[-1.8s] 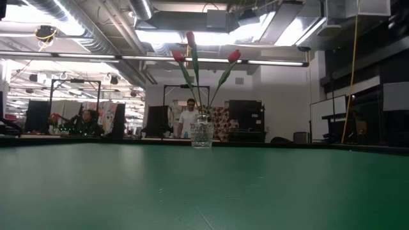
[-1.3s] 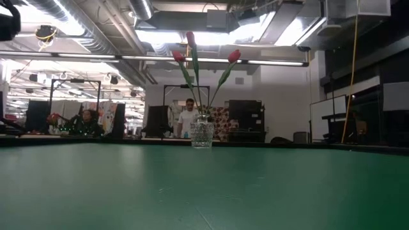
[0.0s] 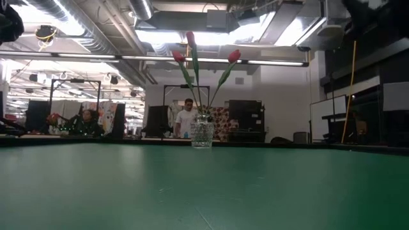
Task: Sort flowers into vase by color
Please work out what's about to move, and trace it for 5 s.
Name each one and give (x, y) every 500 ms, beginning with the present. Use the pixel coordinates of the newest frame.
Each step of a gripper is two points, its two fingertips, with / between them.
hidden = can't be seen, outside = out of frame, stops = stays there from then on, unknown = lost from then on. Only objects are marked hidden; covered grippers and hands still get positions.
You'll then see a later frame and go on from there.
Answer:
robot's left gripper: outside outside (85, 33)/outside outside outside outside outside outside outside outside (61, 24)/(0, 1)
robot's right gripper: outside (332, 19)/(320, 34) (331, 27)/(319, 42) (330, 32)/(318, 46) (330, 32)/(318, 46) (330, 32)/(318, 46) (335, 29)/(321, 43) (343, 36)/(326, 49) (342, 40)/(325, 52) (329, 47)/(317, 57) (321, 60)/(313, 68)

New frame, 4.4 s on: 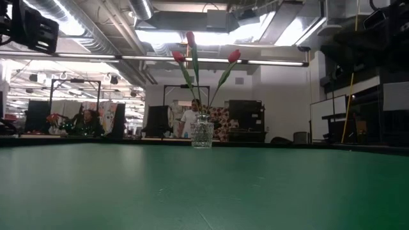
robot's left gripper: outside (49, 14)/outside (78, 56)/(30, 38) (92, 49)/(55, 27) (102, 46)/(78, 27) (109, 58)/(95, 39) stops
robot's right gripper: (329, 44)/(317, 54) (321, 56)/(313, 64) (321, 63)/(312, 71) stops

